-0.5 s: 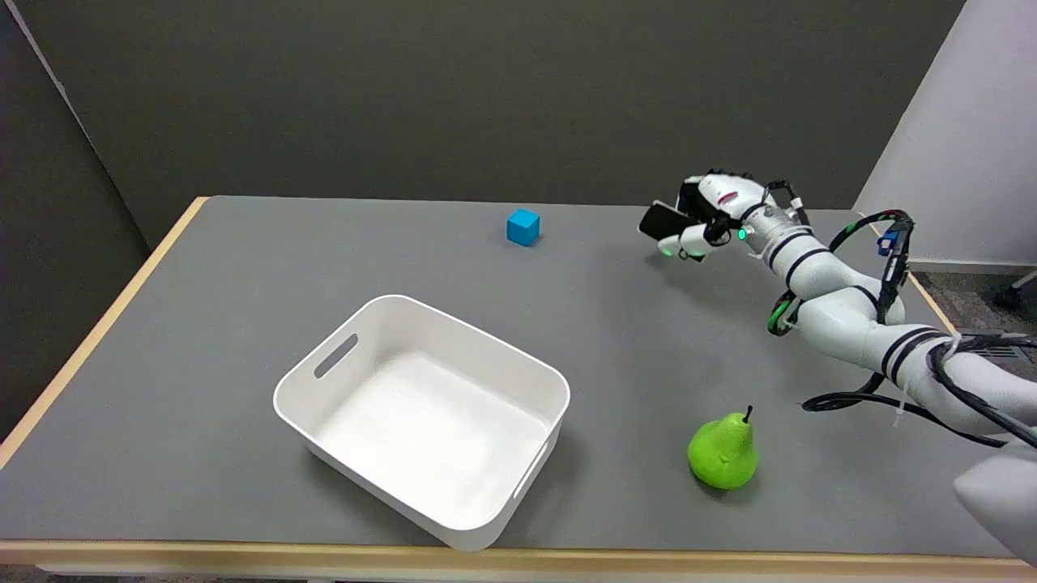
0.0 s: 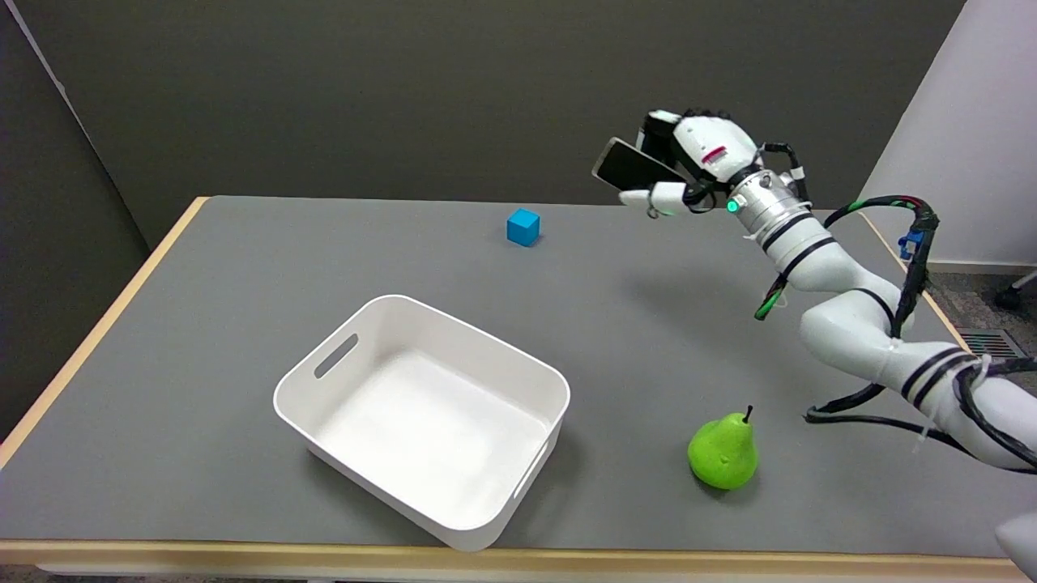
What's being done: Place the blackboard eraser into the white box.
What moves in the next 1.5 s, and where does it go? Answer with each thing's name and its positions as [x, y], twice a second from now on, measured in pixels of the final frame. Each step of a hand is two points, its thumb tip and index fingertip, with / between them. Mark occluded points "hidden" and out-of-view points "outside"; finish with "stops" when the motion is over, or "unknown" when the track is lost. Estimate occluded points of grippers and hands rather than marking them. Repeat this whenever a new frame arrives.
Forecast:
black blackboard eraser: [637, 170] [530, 202] [450, 279] [427, 374]
white five-fingered robot hand: [622, 198]/[643, 155] [515, 243]/[533, 181] [441, 322]/[459, 256] [437, 321]/[429, 230]

